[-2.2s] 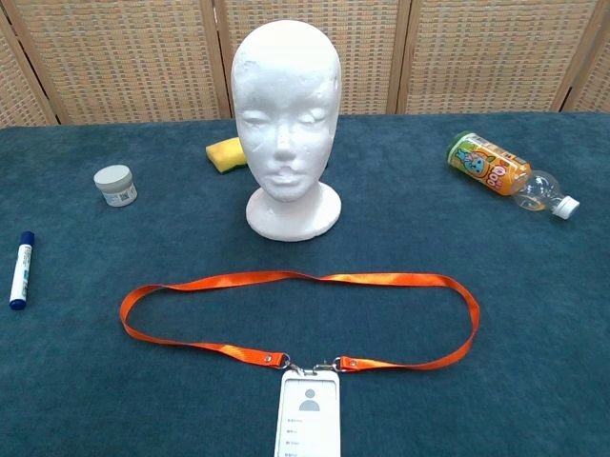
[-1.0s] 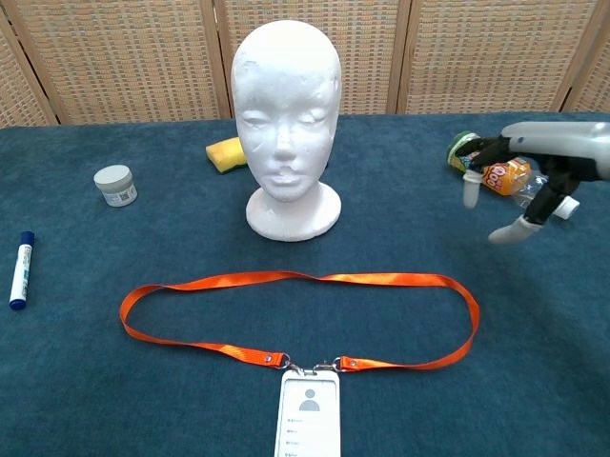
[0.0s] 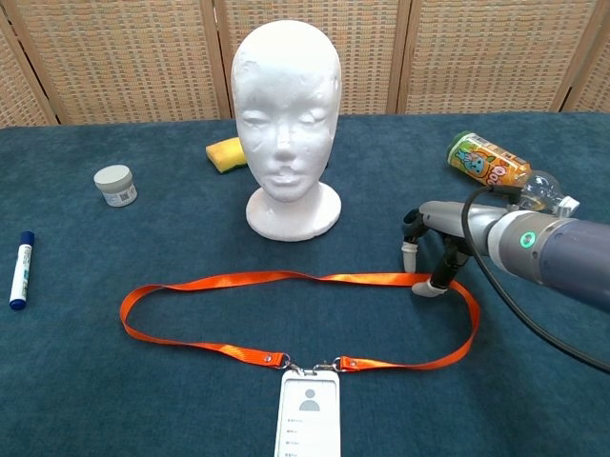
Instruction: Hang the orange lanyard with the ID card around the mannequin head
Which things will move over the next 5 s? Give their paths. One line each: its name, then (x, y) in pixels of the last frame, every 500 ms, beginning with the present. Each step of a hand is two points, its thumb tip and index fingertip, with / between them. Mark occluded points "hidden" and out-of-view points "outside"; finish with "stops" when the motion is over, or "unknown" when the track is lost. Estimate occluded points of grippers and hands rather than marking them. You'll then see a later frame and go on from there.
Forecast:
orange lanyard with ID card: (303, 356) (304, 357) (305, 355) (309, 351) (309, 351) (308, 349) (308, 348) (307, 347) (307, 346) (308, 344) (309, 338)
left robot hand: outside outside outside outside (118, 233)/(138, 206) (170, 272)/(186, 249) (191, 286)/(204, 273) (201, 285)/(210, 275) (202, 283)/(210, 276) (204, 279)/(209, 275) (197, 262)/(202, 257)
right robot hand: (414, 288)/(410, 272) (405, 288)/(407, 282) (407, 280)/(409, 274) (417, 267)/(419, 260) (413, 266)/(415, 260) (409, 262)/(412, 255) (407, 260)/(410, 254) (404, 257)/(407, 251) (403, 255)/(407, 249) (405, 254)/(408, 248) (414, 241)/(417, 234)

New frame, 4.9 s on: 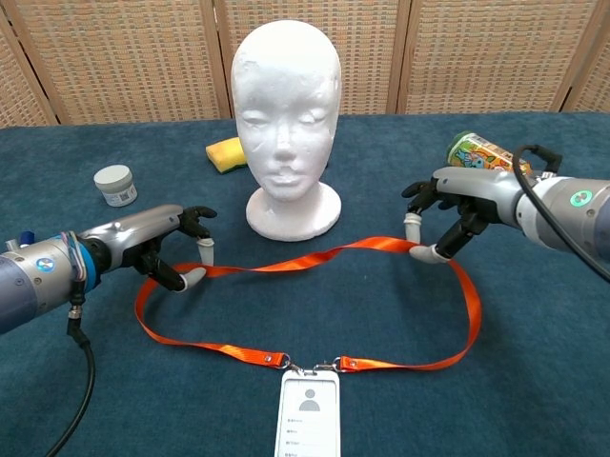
orange lanyard with ID card: (310, 342) (306, 324) (300, 299) (298, 257) (303, 202) (297, 171) (290, 162) (294, 152) (297, 149) (295, 147) (292, 163)
left robot hand: (203, 271)/(208, 267) (172, 227)/(177, 221) (160, 170)/(168, 164) (177, 102)/(185, 95) (179, 32)/(185, 25) outside outside (152, 4)/(158, 0) (177, 25)/(180, 17) (175, 28)/(178, 21) (179, 34)/(177, 15)
right robot hand: (411, 250)/(414, 244) (428, 202)/(431, 195) (420, 150)/(424, 143) (397, 76)/(402, 68) (396, 10)/(400, 0) outside outside outside (408, 0)/(411, 0) outside outside

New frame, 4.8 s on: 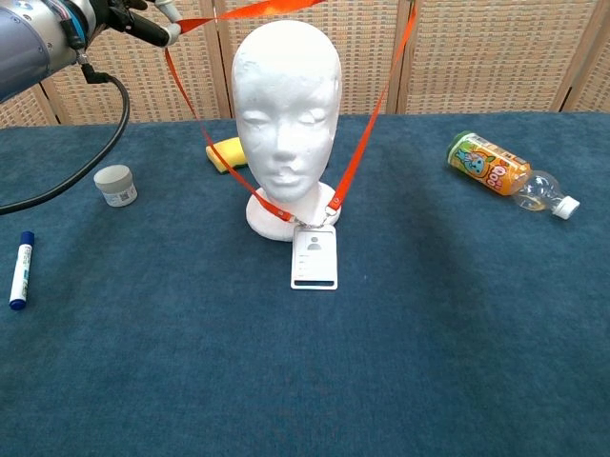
orange lanyard with ID card: (296, 147) (284, 187) (281, 215) (281, 223) stops
left robot hand: (177, 29)/(180, 22) (182, 43)/(173, 5) (177, 63)/(173, 0) (120, 70)/(113, 0) (37, 111)/(49, 37) (1, 174)/(54, 120) (54, 187)/(122, 163) (122, 183)/(189, 172) (179, 221)/(241, 216) (231, 235)/(287, 234) (255, 237)/(302, 238)
right robot hand: outside (398, 10)/(393, 0) (408, 10)/(401, 0) (439, 5)/(432, 0) (508, 35)/(502, 0) (584, 46)/(581, 0) outside outside outside outside outside

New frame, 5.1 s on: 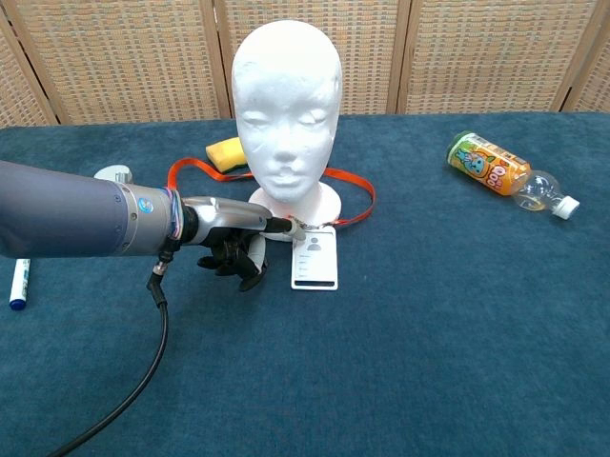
orange lanyard with ID card: (281, 223) (285, 230) (287, 233) (287, 233) (285, 242) (282, 258) (284, 275) (286, 290) stops
left robot hand: (258, 237)/(304, 239) (268, 248)/(311, 252) (267, 258)/(312, 264) (275, 263)/(321, 268) (276, 279)/(322, 288) (272, 302)/(320, 315) (274, 323)/(325, 341) (271, 341)/(324, 364) (274, 356)/(332, 383) (251, 248)/(320, 265) (76, 293)/(169, 191)

